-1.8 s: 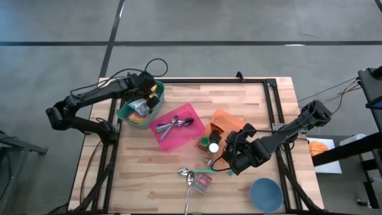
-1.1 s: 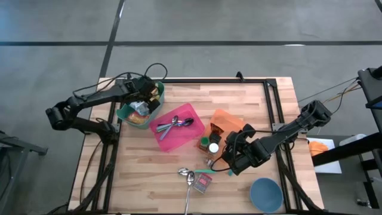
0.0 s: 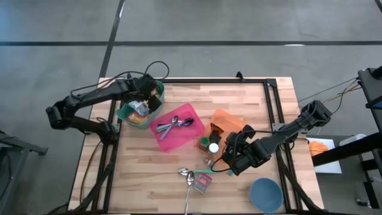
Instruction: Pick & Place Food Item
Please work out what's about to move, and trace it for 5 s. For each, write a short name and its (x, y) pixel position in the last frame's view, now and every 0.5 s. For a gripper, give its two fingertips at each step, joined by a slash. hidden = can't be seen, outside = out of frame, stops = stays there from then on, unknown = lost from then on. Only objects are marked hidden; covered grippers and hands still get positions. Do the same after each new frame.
robot's left gripper: (148, 91)/(154, 98) (157, 103)/(163, 111) (161, 119)/(165, 130) (162, 122)/(165, 132) (163, 121)/(165, 132) (163, 121)/(165, 132) (163, 121)/(165, 132) (162, 121)/(164, 132) (162, 121)/(164, 132) (162, 121)/(164, 132) (165, 121)/(167, 132)
robot's right gripper: (225, 142)/(231, 135) (225, 143)/(231, 136) (224, 152)/(228, 146) (235, 157)/(242, 153) (240, 154)/(248, 154) (241, 153)/(249, 154) (241, 152)/(249, 153) (241, 154)/(249, 154) (245, 154)/(246, 154) (248, 154)/(248, 154) (249, 147)/(249, 147)

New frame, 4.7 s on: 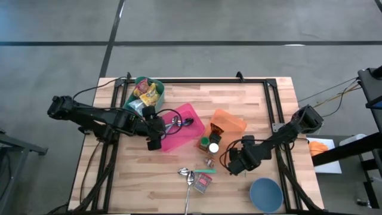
blue-handled spoon: (241, 156) (230, 147) (219, 138) (206, 131) (190, 134) (185, 135) (182, 135) (180, 134) (171, 126) (168, 119) (174, 123)
robot's left gripper: (162, 121)/(164, 132) (169, 121)/(172, 132) (182, 129)/(183, 140) (186, 129)/(186, 141) (187, 134)/(185, 148) (189, 132)/(187, 146) (187, 141)/(187, 142) (184, 139)/(184, 139) (175, 129)/(175, 129) (169, 120)/(169, 120) (169, 125)/(169, 125)
robot's right gripper: (249, 152)/(249, 152) (240, 141)/(240, 141) (221, 127)/(222, 127) (202, 124)/(202, 124) (185, 129)/(185, 129) (178, 132)/(178, 132) (176, 134)/(176, 133) (177, 133)/(177, 133) (178, 129)/(181, 120) (199, 121)/(206, 113) (213, 126)/(220, 118)

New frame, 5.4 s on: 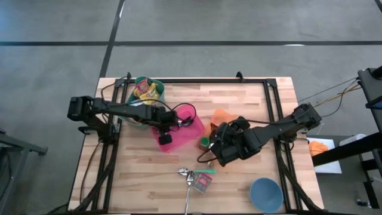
blue-handled spoon: (174, 125) (174, 127) (174, 129) (175, 130) (176, 136) (177, 137) stops
robot's left gripper: (168, 128)/(168, 128) (167, 133)/(167, 133) (167, 134)/(167, 134) (167, 134)/(167, 134) (167, 132)/(168, 135) (169, 128)/(170, 133) (169, 140)/(169, 145) (168, 159)/(169, 165) (171, 169)/(174, 174) (186, 181)/(190, 186) (183, 181)/(187, 185)
robot's right gripper: (218, 135)/(225, 128) (220, 136)/(227, 129) (219, 137)/(226, 130) (219, 138)/(226, 131) (219, 138)/(226, 131) (219, 140)/(225, 132) (216, 153)/(222, 146) (214, 169)/(219, 161) (213, 175)/(218, 167) stops

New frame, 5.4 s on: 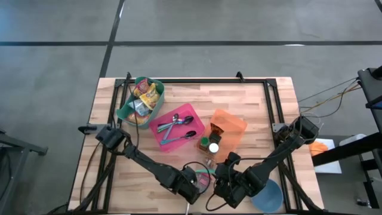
all-metal silver spoon: (190, 192) (191, 192) (191, 192) (189, 192) (186, 189) (182, 174) (178, 152) (175, 131) (173, 122) stops
robot's left gripper: (184, 185)/(188, 189) (183, 184)/(187, 189) (187, 186)/(191, 191) (187, 188)/(191, 192) (182, 186)/(183, 187) (175, 183)/(175, 183) (171, 178)/(171, 178) (169, 134)/(169, 134) (175, 114)/(175, 114) (180, 122)/(180, 122) (176, 124)/(176, 124)

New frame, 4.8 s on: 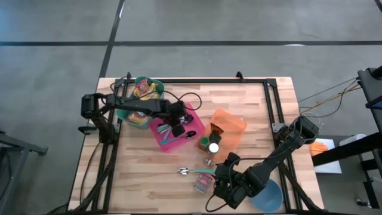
robot's left gripper: (178, 123)/(178, 123) (175, 125)/(175, 125) (175, 125)/(175, 125) (174, 126)/(174, 126) (174, 125)/(175, 127) (172, 123)/(175, 129) (170, 129)/(173, 135) (168, 146)/(170, 154) (162, 150)/(165, 158) (154, 150)/(156, 158) (152, 148)/(155, 156)
robot's right gripper: (212, 174)/(216, 165) (212, 174)/(216, 165) (212, 174)/(216, 165) (212, 174)/(216, 165) (212, 174)/(216, 165) (212, 174)/(216, 165) (212, 174)/(216, 165) (210, 173)/(214, 164) (204, 170)/(209, 161) (197, 164)/(200, 155) (193, 171)/(194, 162)

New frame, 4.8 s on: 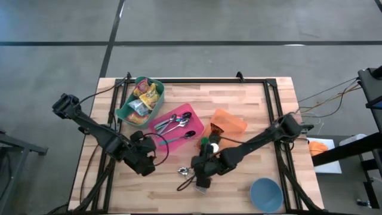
green-handled spoon: (196, 171) (196, 171) (196, 171) (193, 169) (188, 165) (182, 161) (174, 163) (170, 163) (168, 164) (167, 165) (166, 161)
robot's left gripper: (153, 148)/(156, 156) (150, 147)/(153, 155) (148, 147)/(150, 155) (148, 147)/(150, 155) (149, 144)/(152, 152) (166, 145)/(168, 155) (170, 153)/(169, 164) (171, 157)/(169, 168) (176, 163)/(173, 175) (176, 166)/(176, 169) (176, 166)/(176, 169)
robot's right gripper: (195, 170)/(196, 160) (194, 173)/(195, 164) (195, 174)/(195, 169) (192, 169)/(192, 168) (188, 165)/(188, 164) (178, 158)/(179, 157) (169, 160)/(169, 159) (166, 163)/(166, 162) (163, 164)/(164, 163) (163, 166)/(163, 165) (165, 169)/(166, 162)

